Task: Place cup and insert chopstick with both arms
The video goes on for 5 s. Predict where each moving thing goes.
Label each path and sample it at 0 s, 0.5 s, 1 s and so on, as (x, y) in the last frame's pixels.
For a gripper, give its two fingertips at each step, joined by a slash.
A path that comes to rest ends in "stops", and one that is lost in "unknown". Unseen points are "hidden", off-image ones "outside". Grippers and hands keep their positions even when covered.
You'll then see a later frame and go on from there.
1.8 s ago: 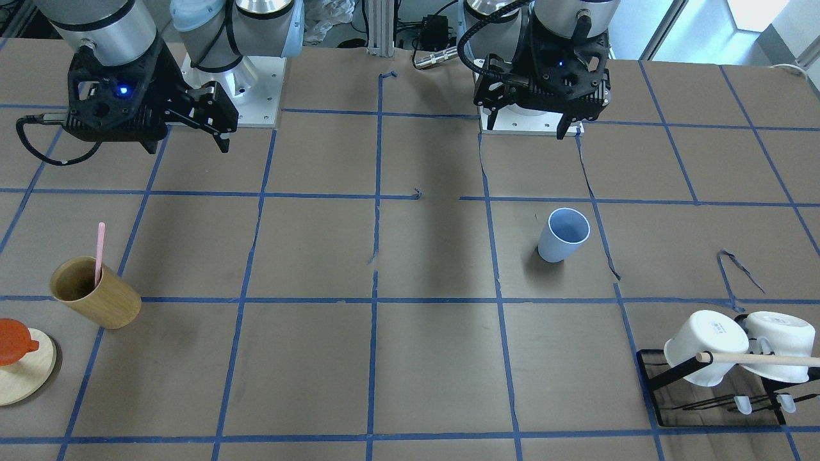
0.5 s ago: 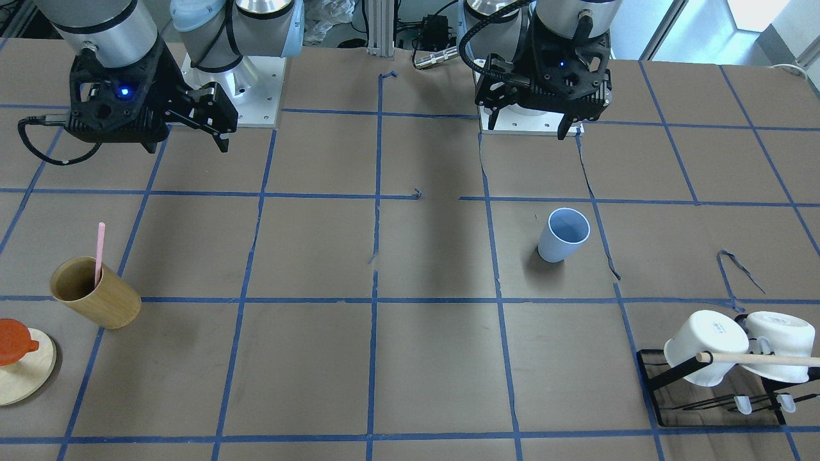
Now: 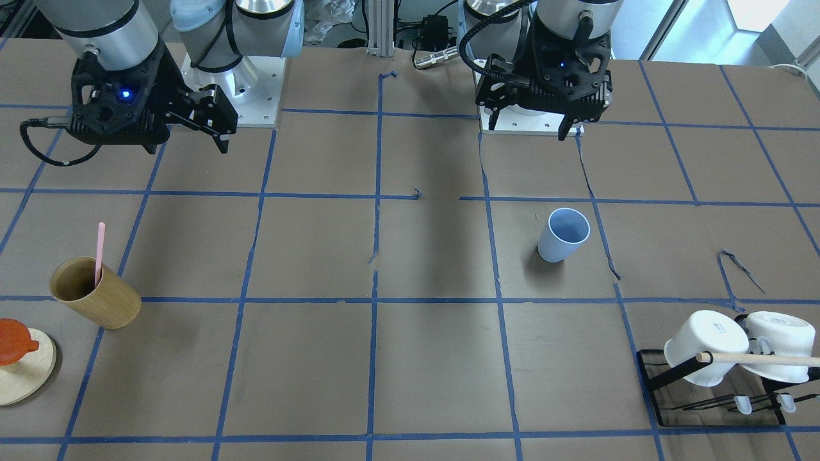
robot's left gripper: (557, 135)/(494, 127) (557, 135)/(494, 127) (557, 135)/(493, 127) (557, 135)/(493, 127) (557, 135)/(493, 127) (557, 135)/(493, 127) (556, 135)/(493, 126) (571, 166)/(512, 154) (582, 223)/(532, 213) (569, 230)/(525, 221) (554, 230)/(529, 225)
robot's right gripper: (223, 149)/(158, 150) (223, 149)/(159, 150) (223, 150)/(158, 150) (223, 150)/(158, 149) (222, 151)/(158, 150) (182, 162)/(120, 156) (118, 184)/(64, 169) (103, 213)/(59, 188) (109, 247)/(72, 219) (121, 254)/(94, 229) (119, 249)/(105, 236)

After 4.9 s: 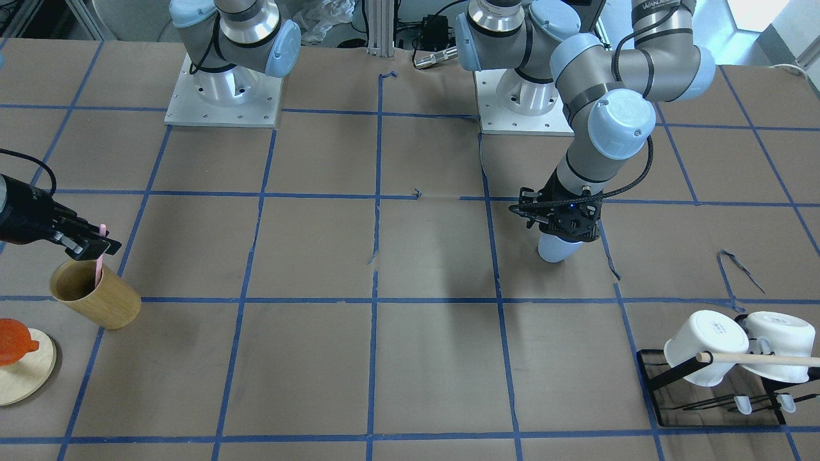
light blue cup: (562, 234) (550, 246) (531, 258) (452, 279) (384, 298) (375, 303) (365, 308) stops
pink chopstick: (99, 269) (99, 269) (100, 269) (98, 266) (95, 261) (83, 247) (70, 232) (69, 217) (83, 199) (129, 203) (204, 226)
robot's left gripper: (555, 230)/(529, 224) (544, 236)/(541, 236) (516, 251)/(513, 251) (421, 264)/(418, 265) (362, 296)/(359, 296) (351, 309)/(348, 309) (361, 305)/(347, 306) (376, 303)/(326, 306) (390, 264)/(330, 264) (410, 195)/(350, 192) (446, 177)/(386, 173)
robot's right gripper: (119, 249)/(105, 236) (117, 247)/(107, 237) (113, 243)/(107, 237) (105, 234)/(101, 229) (91, 212)/(88, 209) (75, 198)/(71, 195) (60, 178)/(56, 175) (42, 152)/(39, 148) (47, 131)/(43, 127) (120, 134)/(118, 130) (188, 154)/(187, 150)

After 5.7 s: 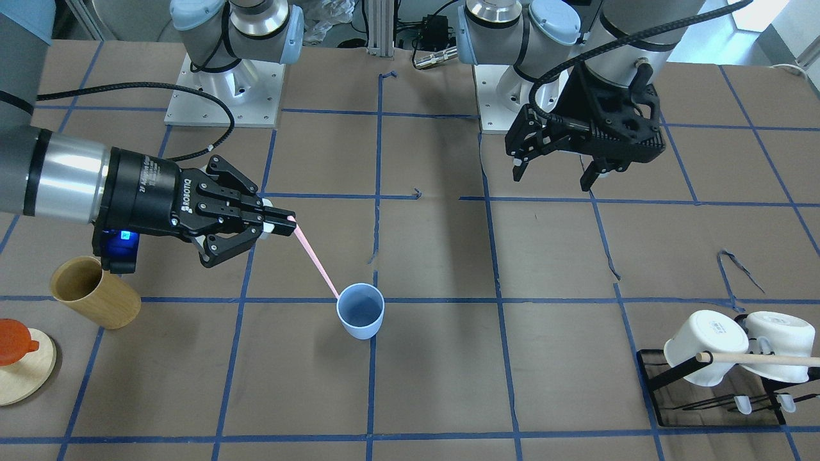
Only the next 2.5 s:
pink chopstick: (316, 261) (323, 276) (330, 291) (334, 303) (334, 308) (334, 313)
robot's left gripper: (579, 186)/(517, 178) (595, 168)/(531, 166) (561, 164)/(498, 159) (561, 173)/(499, 167) stops
robot's right gripper: (292, 222)/(292, 216) (312, 247)/(311, 241) (330, 243)/(330, 238) (330, 253)/(327, 226) (301, 246)/(290, 192) (255, 191)/(211, 160)

